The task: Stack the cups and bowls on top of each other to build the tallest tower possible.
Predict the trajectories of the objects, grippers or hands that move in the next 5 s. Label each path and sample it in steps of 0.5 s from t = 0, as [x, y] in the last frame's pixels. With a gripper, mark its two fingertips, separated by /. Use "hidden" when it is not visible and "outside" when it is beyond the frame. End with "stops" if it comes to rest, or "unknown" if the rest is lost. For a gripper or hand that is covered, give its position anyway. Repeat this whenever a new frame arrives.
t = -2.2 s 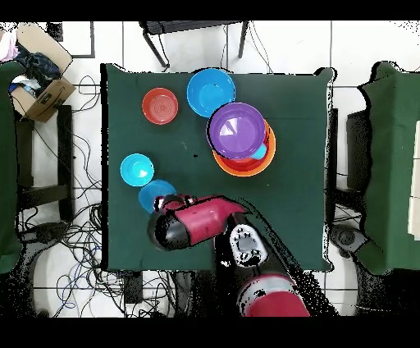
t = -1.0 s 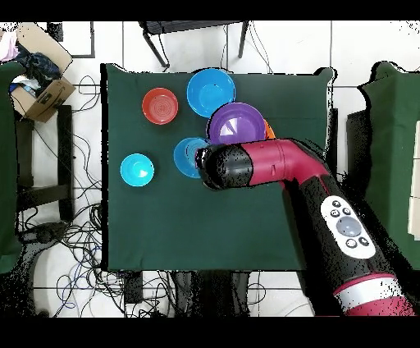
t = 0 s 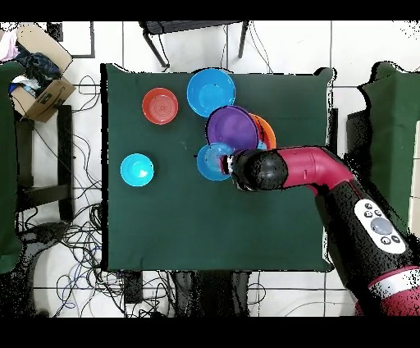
small blue bowl: [217, 162] [222, 162] [233, 163] [232, 162] [225, 158] [220, 156] [221, 156] [225, 153] stops
purple bowl: [232, 133] [231, 144] [231, 146] stops
gripper: [234, 159]/[234, 159] [240, 157]/[240, 157] [254, 157]/[254, 157] [253, 156]/[253, 156] [245, 152]/[245, 152] [239, 150]/[239, 150] [239, 150]/[239, 150] [236, 151]/[248, 149] [235, 150]/[248, 148] [225, 144]/[238, 142] [193, 141]/[207, 136]

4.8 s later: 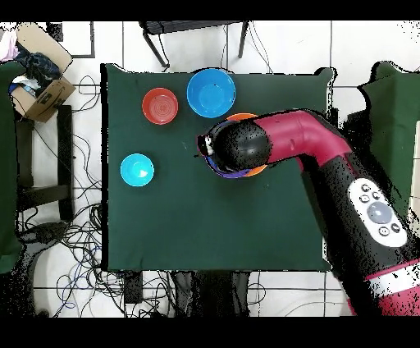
gripper: [209, 139]/[223, 136] [174, 148]/[188, 143] [170, 159]/[183, 154] [179, 165]/[192, 162] [173, 178]/[185, 176] [160, 180]/[172, 179] [158, 162]/[171, 163] [149, 150]/[163, 152] [144, 151]/[157, 153] [145, 155]/[158, 157] [145, 165]/[157, 166]

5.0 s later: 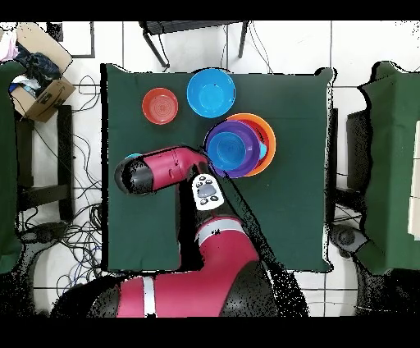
small cyan cup: [137, 169] [137, 169] [138, 172] [142, 173] [140, 170] [143, 160] [151, 153] [167, 150] [188, 147] [213, 149] [223, 152]
gripper: [145, 165]/[157, 166] [144, 172]/[156, 174] [148, 174]/[160, 176] [149, 171]/[160, 173] [152, 167]/[155, 167] [156, 159]/[156, 159] [165, 154]/[165, 154] [186, 152]/[186, 152] [209, 145]/[209, 145] [232, 145]/[232, 145] [237, 146]/[237, 146]

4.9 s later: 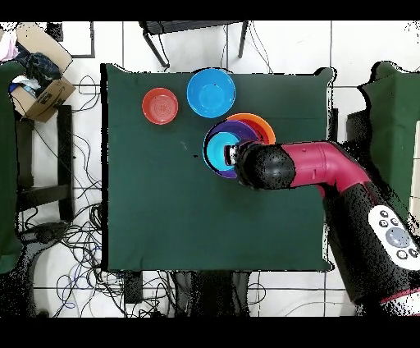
gripper: [238, 146]/[238, 146] [235, 145]/[235, 145] [233, 146]/[235, 146] [224, 144]/[237, 141] [219, 130]/[233, 128] [195, 114]/[209, 111] [180, 114]/[194, 111] [192, 117]/[204, 112] [199, 120]/[211, 114] [206, 116]/[217, 110] [208, 112]/[219, 106]

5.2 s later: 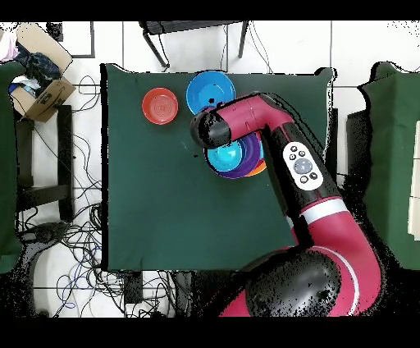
gripper: [206, 115]/[217, 108] [206, 118]/[216, 111] [206, 120]/[216, 112] [206, 114]/[215, 106] [203, 112]/[212, 103] [202, 112]/[211, 103] [198, 117]/[208, 108] [196, 122]/[205, 114] [194, 126]/[203, 118] [192, 131]/[201, 122] [193, 131]/[201, 122]

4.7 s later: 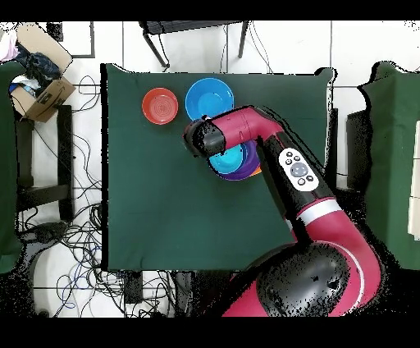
large blue bowl: [209, 102] [210, 101] [210, 101] [210, 101] [210, 100] [211, 99] [222, 96] [230, 88] [232, 85] [243, 85] [242, 81]
gripper: [192, 131]/[201, 123] [193, 130]/[202, 121] [193, 128]/[201, 119] [193, 127]/[200, 118] [196, 119]/[196, 118] [201, 118]/[201, 118] [208, 113]/[208, 113] [213, 104]/[213, 104] [214, 103]/[214, 103] [223, 102]/[223, 102] [224, 89]/[224, 89]

